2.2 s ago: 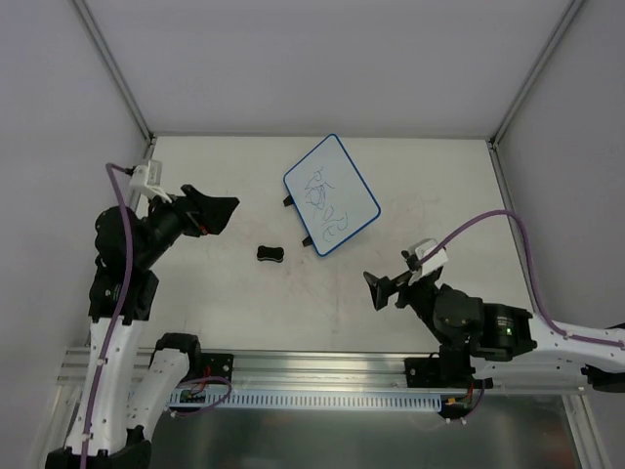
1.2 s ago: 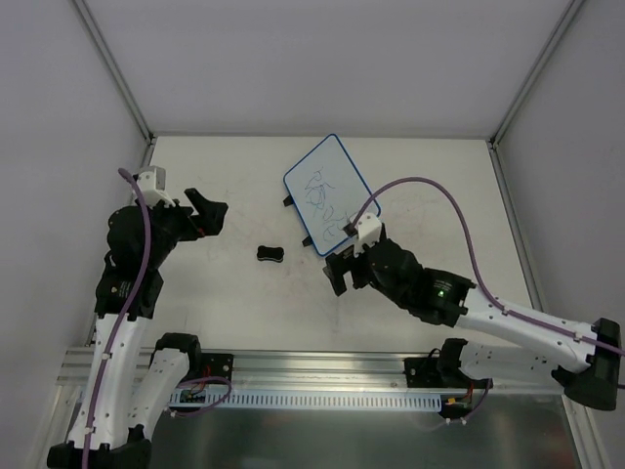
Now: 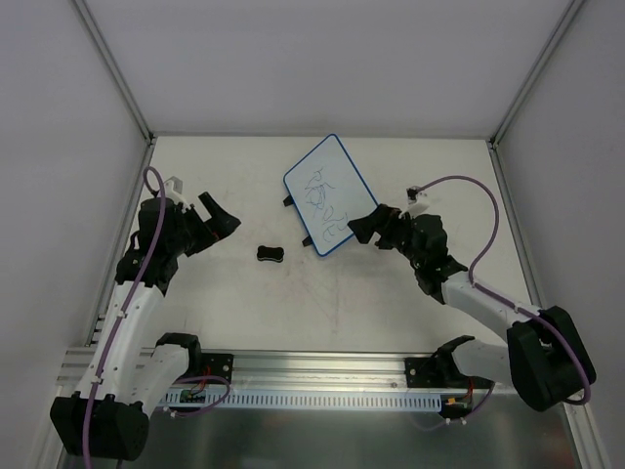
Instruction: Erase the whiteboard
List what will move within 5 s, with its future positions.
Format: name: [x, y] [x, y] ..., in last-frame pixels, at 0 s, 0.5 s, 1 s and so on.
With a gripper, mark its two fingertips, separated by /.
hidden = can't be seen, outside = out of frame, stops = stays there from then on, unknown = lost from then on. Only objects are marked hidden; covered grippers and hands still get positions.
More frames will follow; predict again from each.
left gripper: [240, 222]/[203, 193] [242, 225]/[207, 194] [243, 226]/[209, 195] [248, 228]/[217, 194] [257, 235]/[237, 196] [267, 247]/[266, 208] [267, 258]/[280, 221] [270, 269]/[299, 243] [268, 270]/[295, 250] [268, 266]/[293, 245] [267, 261]/[289, 245]
right gripper: [362, 243]/[348, 224] [364, 235]/[349, 216] [365, 229]/[351, 211] [364, 223]/[355, 210] [360, 217]/[355, 210] stops

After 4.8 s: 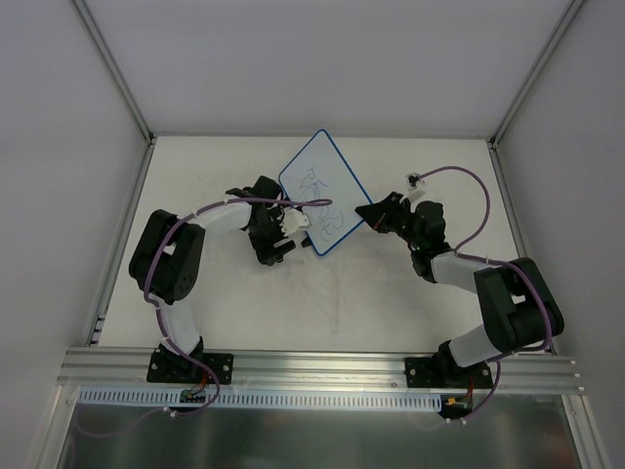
black bone-shaped eraser: [270, 254] [270, 253] [272, 248] [278, 210] [282, 170] [301, 163] [308, 170] [307, 169] [301, 167] [313, 167] [328, 173]
left gripper: [268, 264]/[293, 244] [267, 256]/[282, 246] [269, 251]/[284, 241] [273, 217]/[287, 200] [280, 175]/[285, 162] [300, 168]/[304, 155] [308, 175]/[311, 163] [306, 174]/[309, 162] [300, 172]/[303, 160] [311, 172]/[316, 160] [325, 179]/[332, 166]

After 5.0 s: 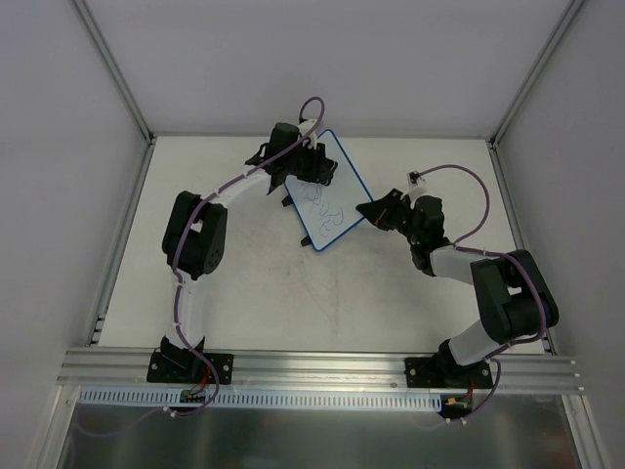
black bone-shaped eraser: [328, 173] [293, 199] [262, 237] [247, 267] [247, 268] [246, 268] [247, 266] [249, 265] [261, 248] [303, 171] [320, 168]
left gripper: [325, 179]/[332, 166] [292, 204]/[295, 191] [257, 242]/[265, 230] [237, 269]/[254, 263] [226, 270]/[258, 263] [231, 265]/[261, 261] [233, 264]/[260, 259] [238, 263]/[259, 260] [253, 246]/[268, 242] [299, 174]/[305, 162] [316, 170]/[323, 159]

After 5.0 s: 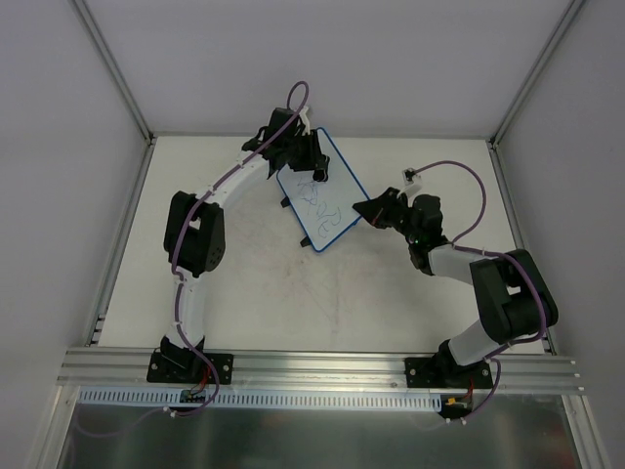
black bone-shaped eraser: [321, 168] [311, 171] [294, 174] [309, 170] [320, 165] [300, 177] [299, 182] [311, 183] [329, 186] [331, 181] [312, 167]
left gripper: [317, 170]/[324, 159] [307, 173]/[314, 162] [291, 177]/[296, 166] [305, 173]/[312, 161] [316, 169]/[323, 156] [297, 180]/[303, 169] [296, 184]/[302, 173] [308, 187]/[314, 175] [324, 190]/[332, 178] [327, 184]/[335, 173] [308, 169]/[314, 159]

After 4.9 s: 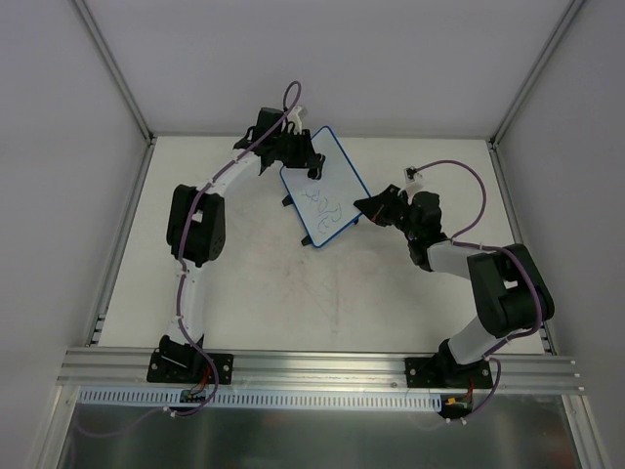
black bone-shaped eraser: [316, 167] [299, 168] [305, 193] [316, 203] [328, 207] [339, 214] [342, 216] [333, 220] [321, 218] [308, 204] [299, 194]
left gripper: [312, 168]/[319, 158] [296, 170]/[302, 159] [302, 196]/[308, 185] [312, 207]/[319, 195] [323, 211]/[332, 200] [334, 217]/[344, 206] [337, 220]/[347, 208] [329, 224]/[337, 211] [317, 221]/[324, 209] [305, 206]/[311, 195] [297, 196]/[302, 185]

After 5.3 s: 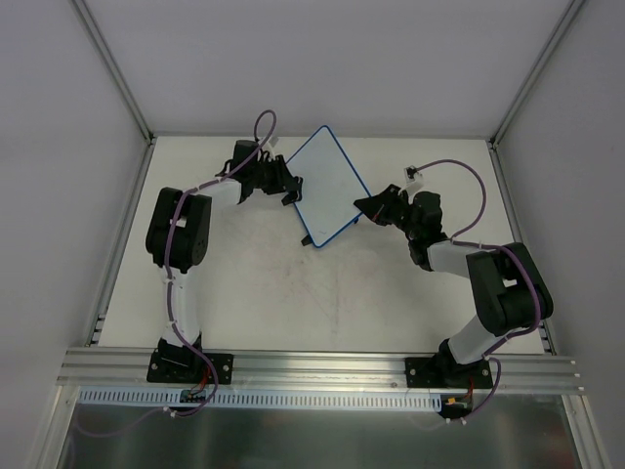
black bone-shaped eraser: [295, 190] [319, 199] [318, 211] [316, 224] [323, 230] [330, 223] [327, 226] [320, 233] [324, 231] [329, 213] [331, 194]
left gripper: [292, 191]/[297, 181] [315, 202]/[323, 190] [315, 215]/[322, 203] [312, 229]/[320, 217] [318, 235]/[326, 222] [326, 228]/[334, 215] [323, 232]/[331, 218] [316, 238]/[324, 225] [321, 236]/[328, 222] [325, 219]/[332, 205] [328, 201]/[334, 187]

